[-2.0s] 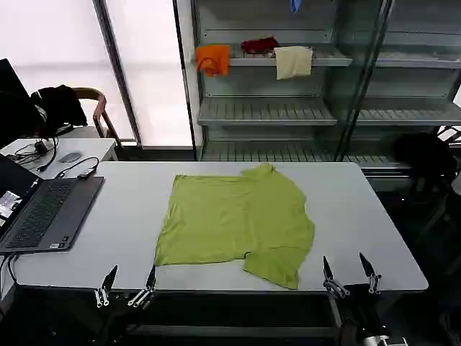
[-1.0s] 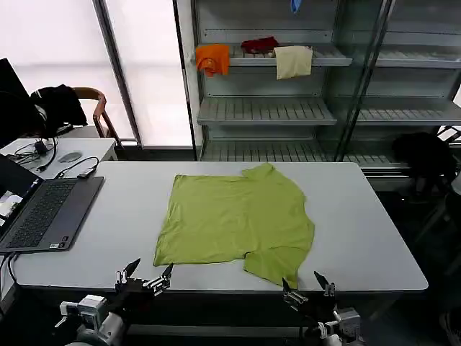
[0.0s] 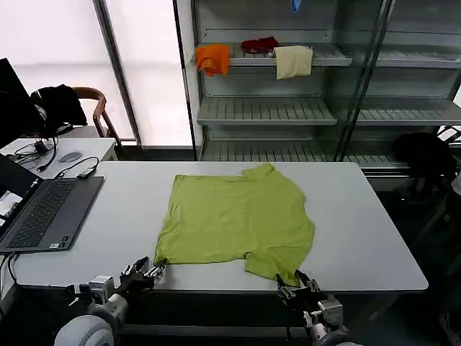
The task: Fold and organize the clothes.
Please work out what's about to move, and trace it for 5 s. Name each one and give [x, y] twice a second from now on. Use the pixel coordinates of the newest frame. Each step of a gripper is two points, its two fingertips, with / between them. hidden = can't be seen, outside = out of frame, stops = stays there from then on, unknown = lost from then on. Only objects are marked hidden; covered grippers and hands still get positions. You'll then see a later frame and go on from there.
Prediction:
green T-shirt: [238, 221] [238, 220] [238, 217] [238, 210] [238, 205] stops
robot's left gripper: [149, 256]/[162, 257] [157, 259]/[158, 259] [157, 243]/[157, 243] [160, 220]/[160, 220] [165, 206]/[165, 206] [157, 205]/[179, 202] [151, 204]/[174, 202] [153, 216]/[177, 215] [155, 223]/[178, 223] [157, 225]/[177, 225] [165, 226]/[167, 226]
robot's right gripper: [279, 274]/[297, 269] [287, 271]/[287, 271] [291, 255]/[291, 255] [297, 228]/[297, 228] [288, 202]/[288, 202] [276, 202]/[296, 196] [282, 196]/[305, 190] [293, 212]/[316, 206] [297, 223]/[320, 218] [296, 226]/[313, 222] [298, 227]/[310, 224]

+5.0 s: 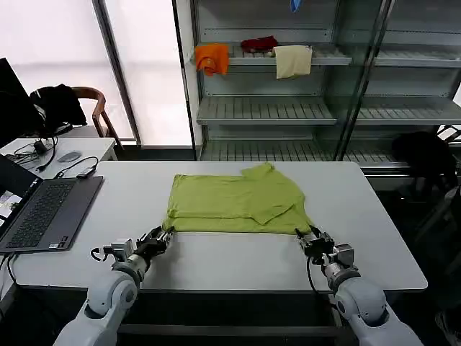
green T-shirt: [238, 203] [238, 203] [236, 208] [231, 224] [230, 236] [229, 244] stops
robot's left gripper: [165, 226]/[167, 226] [167, 227]/[167, 227] [161, 224]/[161, 224] [149, 247]/[149, 247] [125, 275]/[154, 272] [113, 277]/[145, 274] [125, 238]/[156, 238] [139, 209]/[164, 210] [139, 206]/[161, 208] [138, 209]/[159, 210] [151, 213]/[151, 213]
robot's right gripper: [298, 227]/[310, 224] [306, 225]/[306, 225] [307, 224]/[307, 224] [311, 248]/[311, 248] [309, 272]/[318, 269] [308, 279]/[334, 269] [296, 226]/[321, 218] [264, 183]/[285, 176] [255, 188]/[273, 181] [252, 192]/[270, 184] [261, 192]/[261, 192]

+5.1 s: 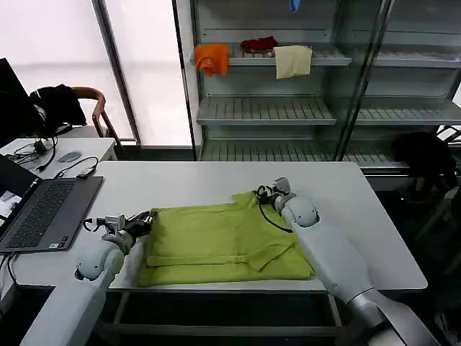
green T-shirt: [228, 241] [228, 239] [228, 239] [227, 240] [226, 241] [226, 241] [225, 242] [225, 246] [227, 250] [229, 252] [229, 253]
robot's left gripper: [151, 213]/[151, 213] [153, 202]/[153, 202] [151, 198]/[152, 198] [144, 204]/[165, 207] [156, 210]/[156, 210] [157, 210]/[157, 210] [155, 205]/[155, 205] [153, 211]/[153, 211] [154, 229]/[154, 229] [143, 239]/[168, 245] [132, 243]/[158, 250]
robot's right gripper: [261, 192]/[261, 192] [259, 181]/[259, 181] [259, 178]/[259, 178] [258, 184]/[258, 184] [256, 186]/[256, 186] [256, 186]/[256, 186] [261, 190]/[261, 190] [273, 198]/[273, 198] [276, 209]/[276, 209] [279, 226]/[279, 226] [284, 233]/[306, 223]

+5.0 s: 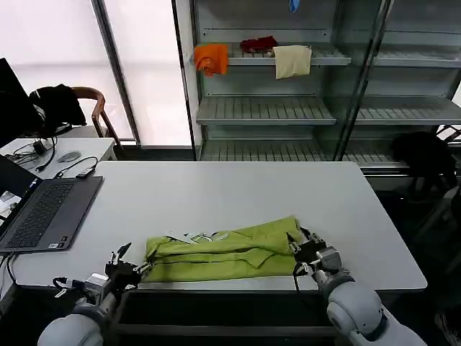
green T-shirt: [229, 253] [229, 253] [229, 253] [229, 253] [224, 252] [197, 249] [171, 247] [174, 245] [176, 245] [178, 246] [179, 248]
robot's left gripper: [132, 243]/[158, 250] [121, 237]/[149, 244] [123, 246]/[151, 244] [139, 254]/[164, 248] [156, 253]/[156, 253] [160, 248]/[160, 248] [116, 229]/[116, 229] [103, 203]/[103, 203] [180, 224]/[180, 225] [186, 223]/[210, 231] [195, 209]/[221, 220]
robot's right gripper: [284, 233]/[306, 223] [297, 216]/[323, 209] [314, 218]/[342, 213] [325, 226]/[353, 222] [326, 226]/[355, 223] [323, 223]/[351, 220] [318, 219]/[346, 215] [317, 219]/[346, 215] [317, 220]/[345, 216] [315, 220]/[343, 216] [312, 219]/[340, 215]

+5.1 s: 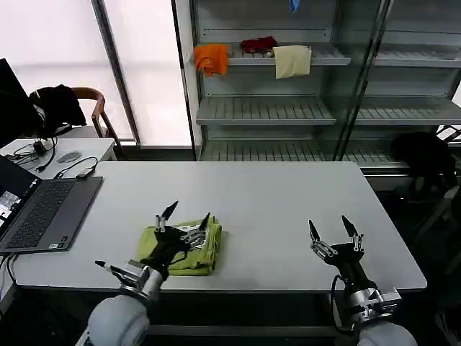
green T-shirt: [179, 248] [179, 248] [179, 248] [180, 248] [171, 245] [147, 238] [123, 231] [136, 225] [168, 223] [176, 228] [176, 228]
robot's left gripper: [189, 204]/[216, 214] [139, 224]/[165, 228] [129, 241]/[153, 240] [145, 243]/[145, 243] [152, 246]/[152, 246] [136, 226]/[136, 226] [86, 188]/[86, 188] [167, 238]/[168, 238] [185, 208]/[206, 218] [179, 181]/[204, 192] [161, 194]/[190, 204]
robot's right gripper: [312, 219]/[340, 215] [316, 218]/[344, 214] [325, 219]/[353, 215] [325, 218]/[353, 215] [323, 217]/[351, 214] [319, 214]/[348, 211] [319, 215]/[347, 211] [324, 216]/[352, 213] [318, 216]/[346, 213] [284, 212]/[309, 209] [220, 217]/[243, 215]

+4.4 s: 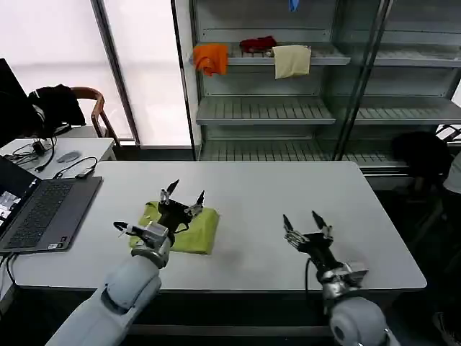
green T-shirt: [176, 228] [176, 228] [176, 228] [176, 228] [176, 228] [176, 228] [176, 228] [177, 227] [194, 224] [213, 223] [215, 224]
robot's left gripper: [182, 185]/[206, 195] [162, 190]/[191, 200] [160, 201]/[189, 211] [164, 205]/[192, 215] [165, 207]/[194, 217] [166, 208]/[195, 217] [166, 209]/[194, 219] [165, 209]/[194, 219] [165, 211]/[194, 220] [167, 211]/[195, 221] [159, 213]/[188, 222]
robot's right gripper: [297, 214]/[323, 210] [229, 215]/[251, 213] [209, 219]/[216, 218] [210, 220]/[210, 220] [210, 217]/[210, 217] [204, 219]/[226, 216] [202, 223]/[214, 222] [206, 219]/[206, 219] [217, 213]/[217, 213] [238, 208]/[259, 206] [281, 194]/[305, 191]

